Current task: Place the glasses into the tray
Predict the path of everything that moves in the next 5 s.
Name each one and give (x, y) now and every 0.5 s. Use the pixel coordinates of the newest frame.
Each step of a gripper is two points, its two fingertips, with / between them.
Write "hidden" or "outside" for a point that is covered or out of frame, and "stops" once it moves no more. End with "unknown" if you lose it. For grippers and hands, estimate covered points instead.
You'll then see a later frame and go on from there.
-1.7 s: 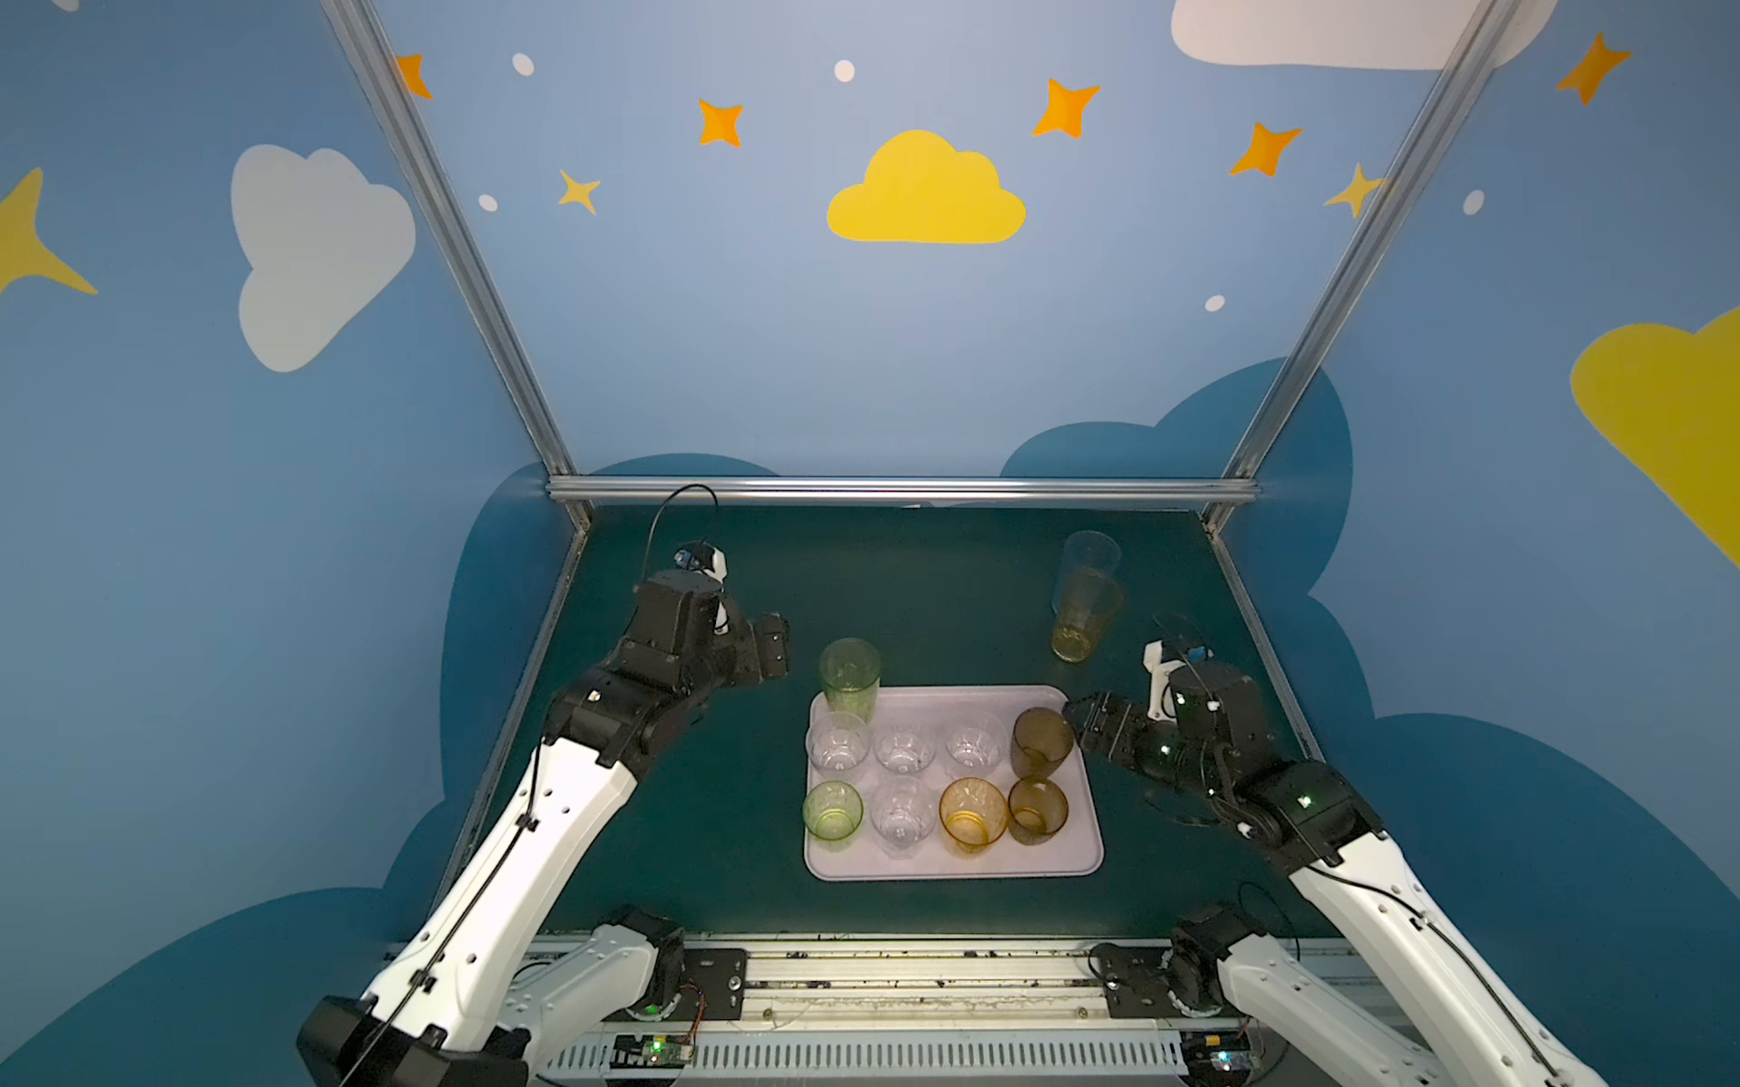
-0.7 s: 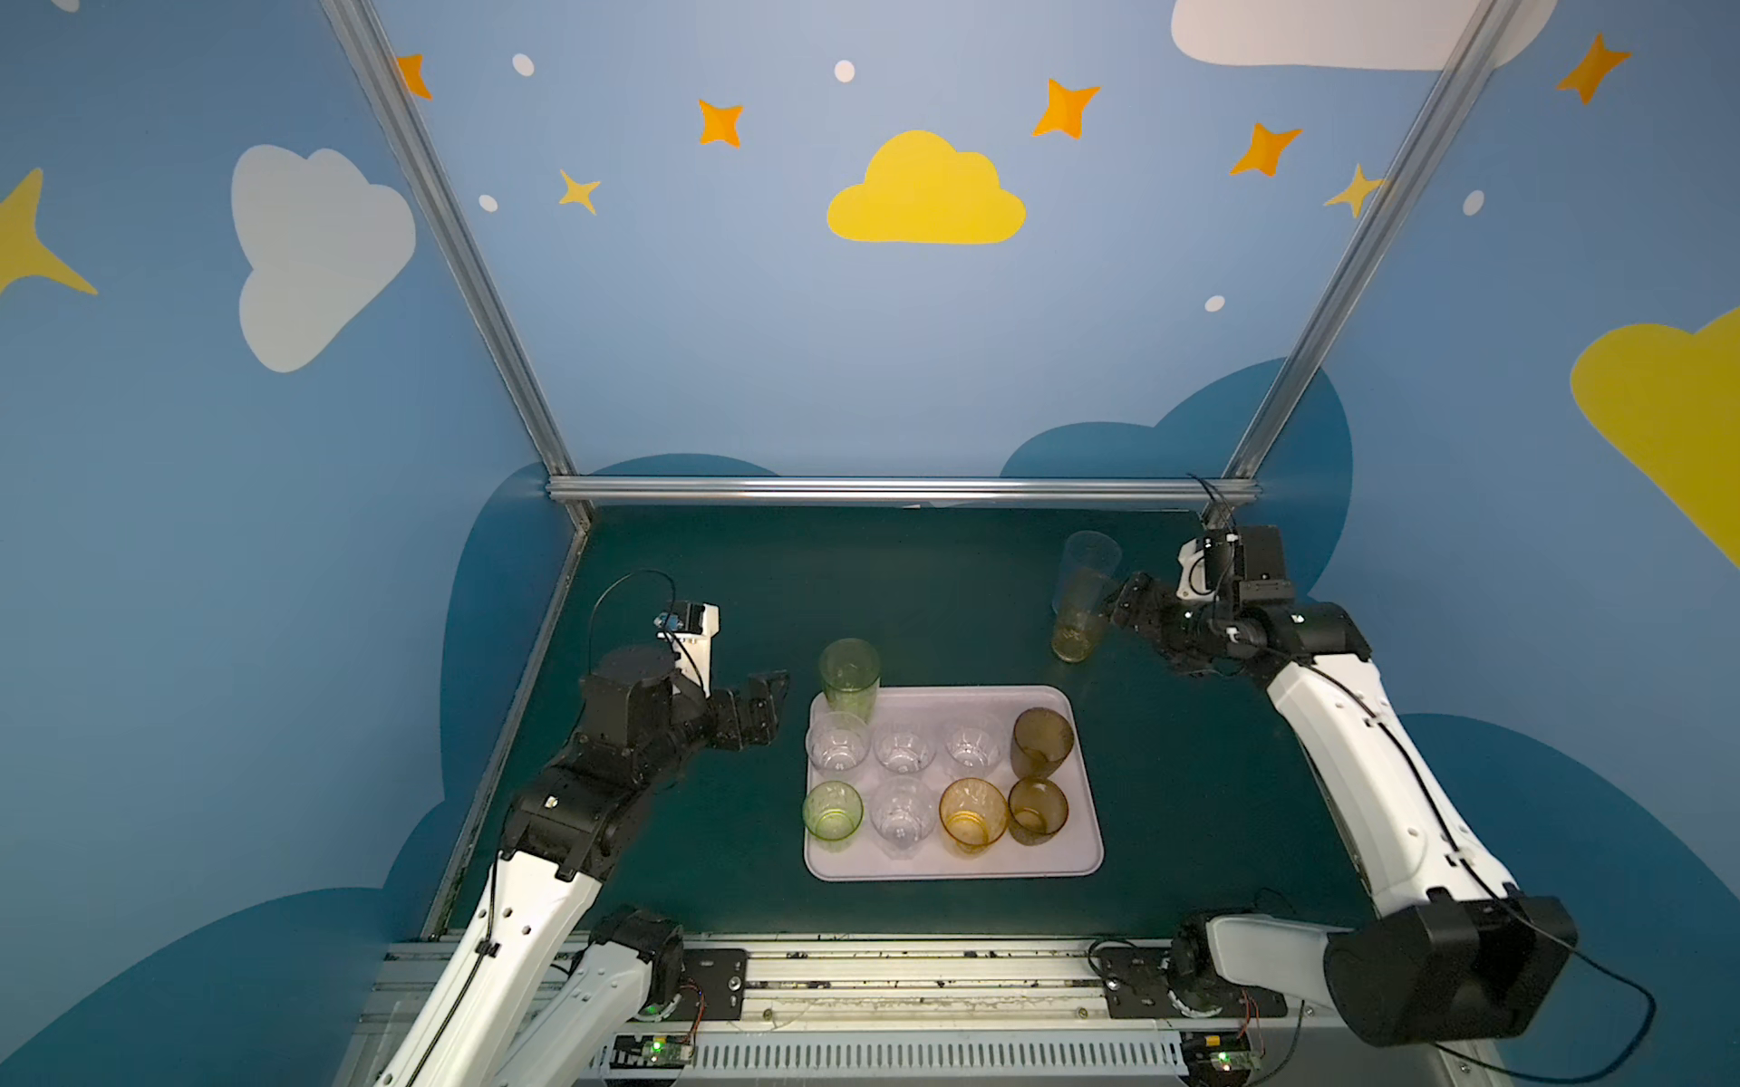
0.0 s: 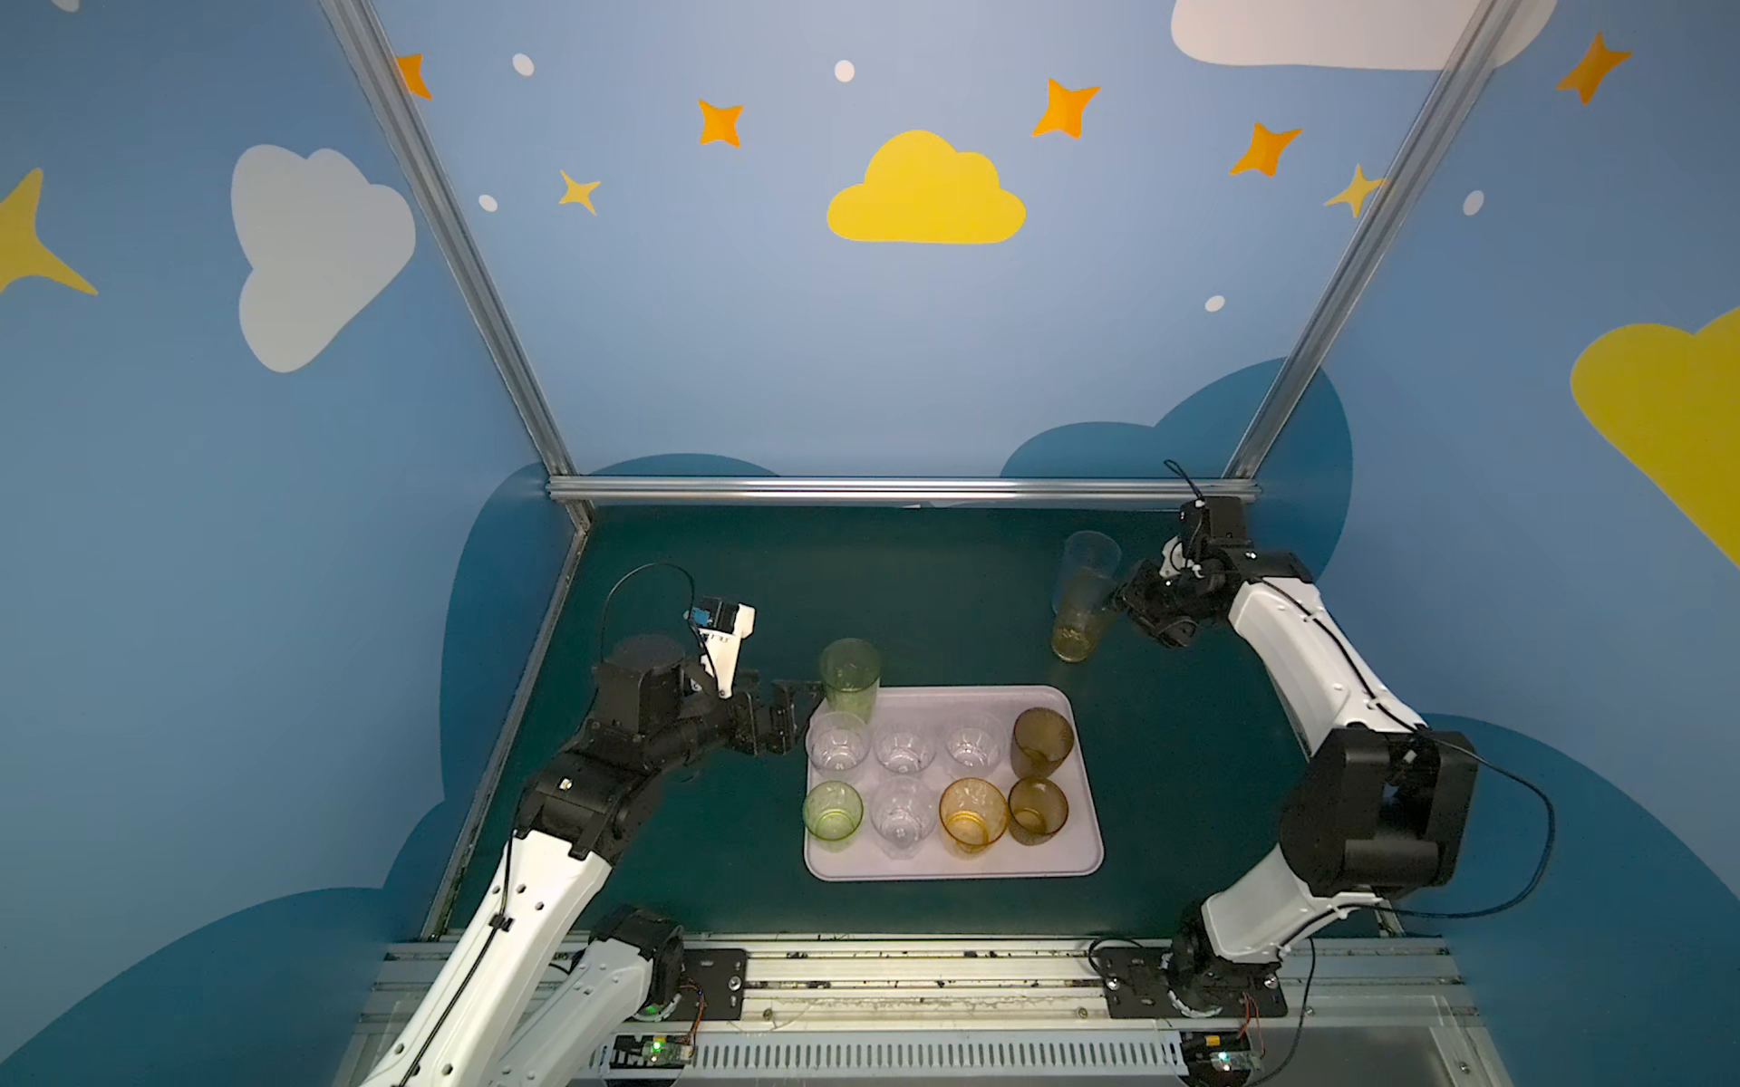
tall amber glass: (1085, 617) (1085, 617) (1084, 617) (1079, 617) (1065, 612) (1046, 607) (1036, 603) (1034, 602) (1037, 634) (1034, 652) (1009, 650)
robot's right gripper: (1106, 602)/(1132, 622) (1111, 606)/(1125, 616) (1117, 605)/(1124, 609) (1109, 603)/(1114, 606) (1101, 608)/(1103, 609) (1085, 606)/(1085, 606) (1067, 599)/(1067, 599) (1076, 607)/(1076, 607) (1085, 638)/(1085, 638) (1080, 655)/(1080, 655) (1052, 655)/(1052, 655)

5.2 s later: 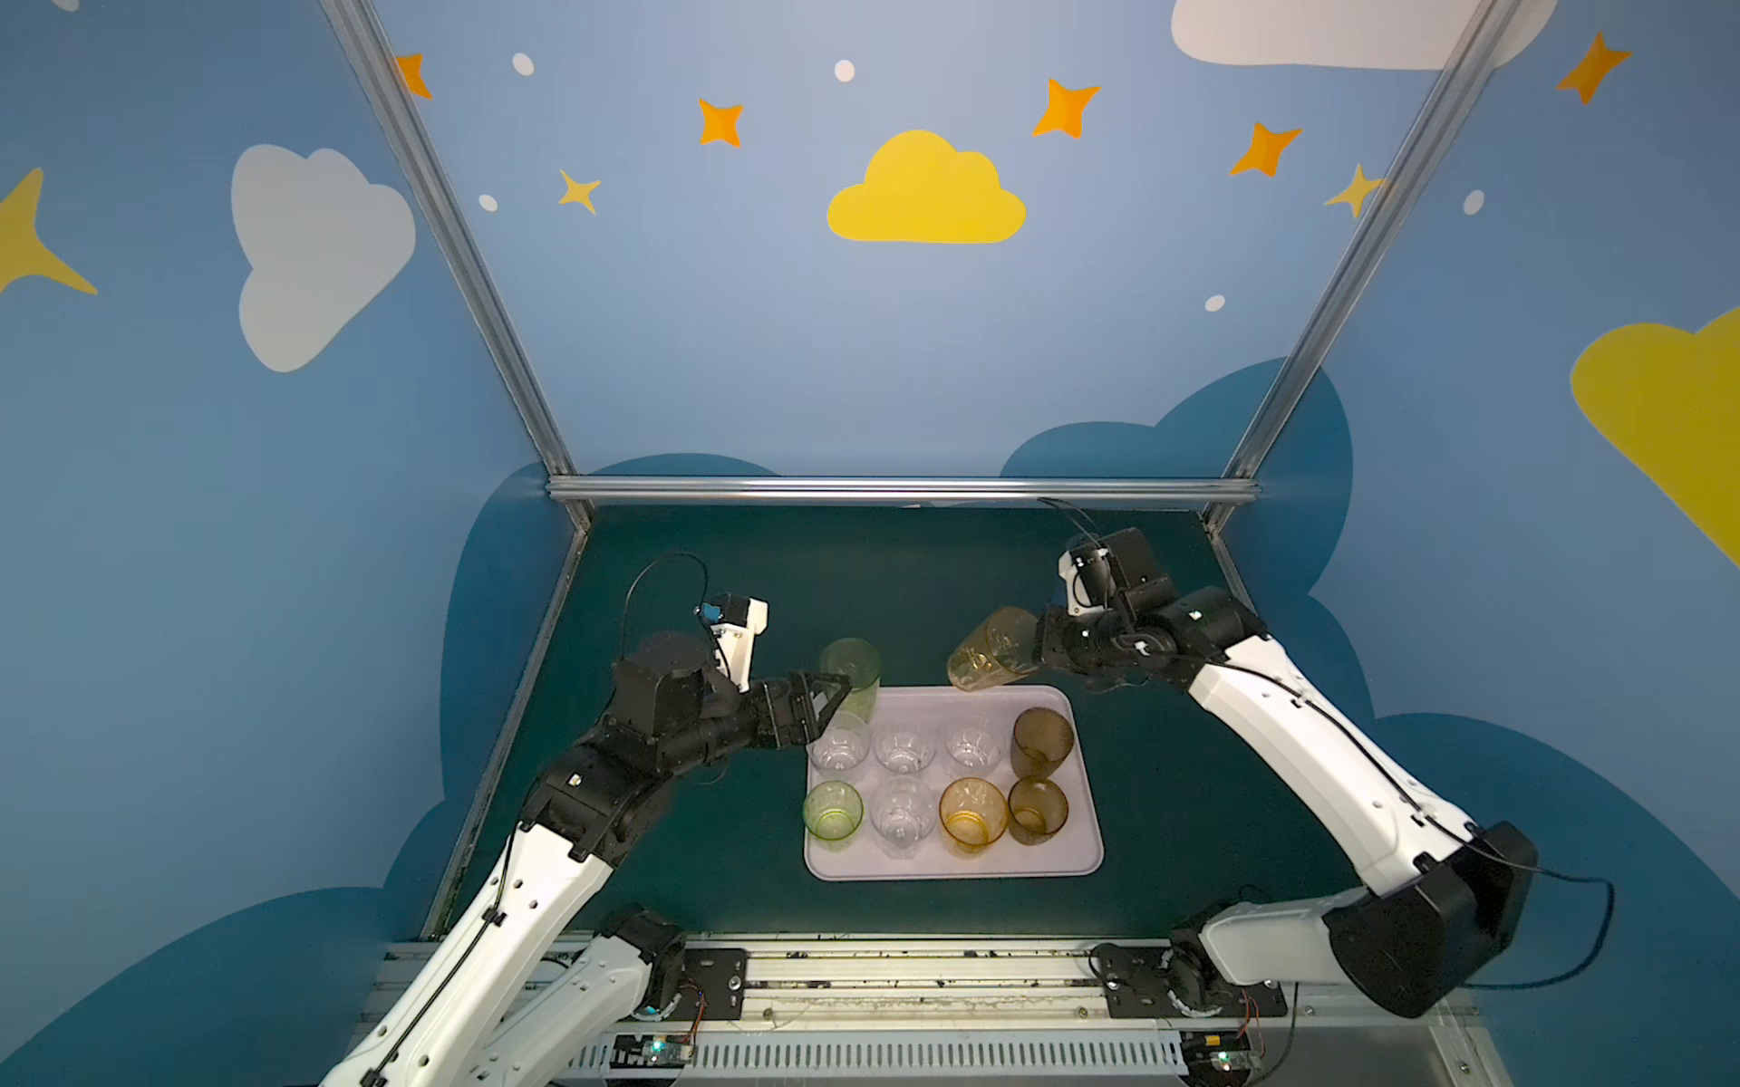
tall amber glass: (995, 647) (958, 645) (937, 659) (931, 674) stops
robot's left gripper: (795, 677)/(850, 685) (800, 678)/(855, 685) (798, 677)/(854, 684) (796, 680)/(852, 686) (794, 680)/(850, 685) (785, 682)/(843, 686) (783, 681)/(842, 684) (815, 656)/(872, 654) (856, 632)/(910, 626) (873, 598)/(926, 591) (900, 583)/(950, 576)
robot's right gripper: (1036, 647)/(1036, 647) (995, 638)/(995, 638) (970, 650)/(970, 650) (960, 666)/(960, 665) (946, 665)/(969, 663) (939, 652)/(990, 648) (970, 640)/(1031, 640) (1044, 658)/(1106, 669) (1084, 641)/(1139, 664) (1095, 566)/(1140, 593) (1110, 544)/(1143, 564)

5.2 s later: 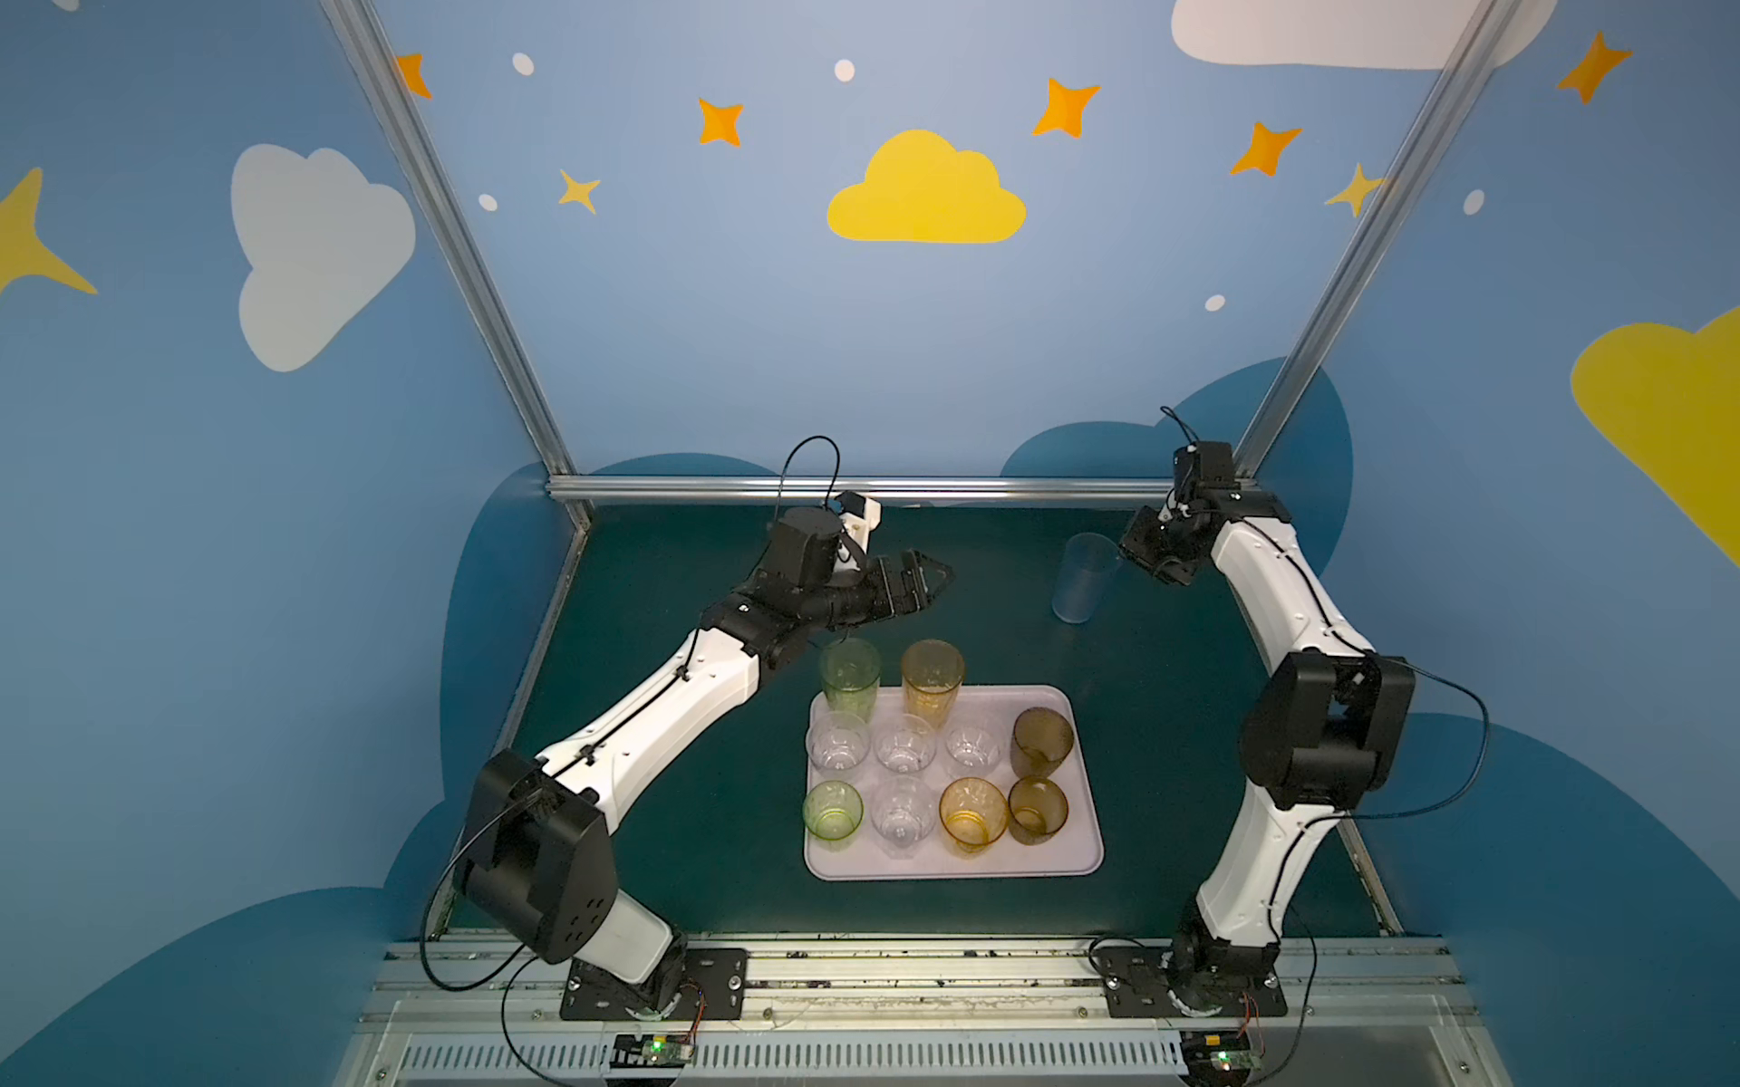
tall pale blue glass: (1085, 576) (1085, 576) (1082, 577) (1077, 579) (1082, 578) (1089, 586) (1080, 610) (1059, 632) (1036, 652) (1014, 674) (1014, 682)
robot's left gripper: (903, 582)/(953, 575) (903, 582)/(953, 575) (903, 582)/(953, 575) (903, 582)/(953, 575) (907, 588)/(956, 578) (906, 584)/(955, 574) (858, 600)/(913, 591) (799, 625)/(859, 616) (788, 648)/(849, 638) stops
robot's right gripper: (1118, 550)/(1138, 562) (1111, 556)/(1125, 565) (1115, 567)/(1117, 568) (1114, 570)/(1115, 570) (1116, 574)/(1116, 574) (1129, 572)/(1129, 573) (1125, 604)/(1125, 604) (1103, 624)/(1103, 624) (1071, 636)/(1071, 636) (1051, 658)/(1051, 658) (1046, 670)/(1047, 671)

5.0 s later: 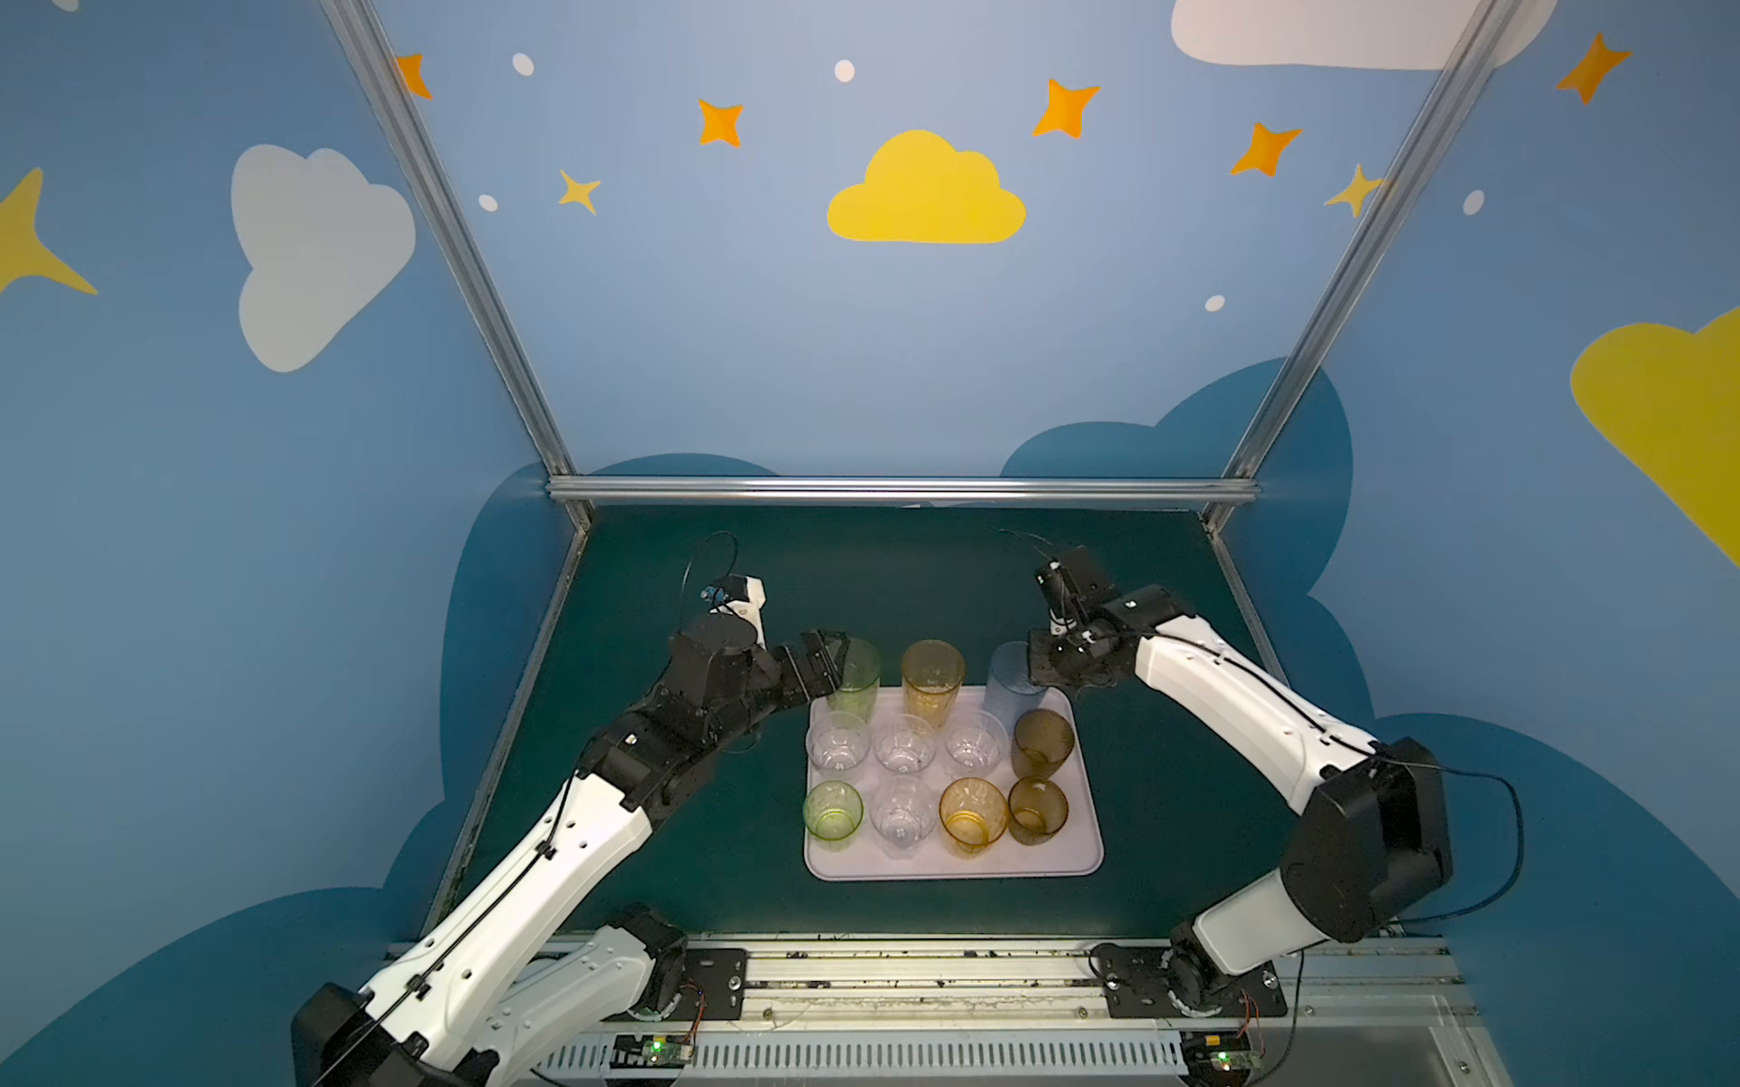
robot's left gripper: (786, 651)/(848, 640) (754, 647)/(820, 633) (623, 685)/(690, 648) (603, 703)/(670, 676) (623, 672)/(687, 652) (644, 676)/(708, 663) stops
robot's right gripper: (1046, 670)/(1047, 671) (1027, 666)/(1086, 670) (1115, 631)/(1179, 645) (1160, 671)/(1224, 688) (1145, 663)/(1203, 678) (1116, 655)/(1171, 661) stops

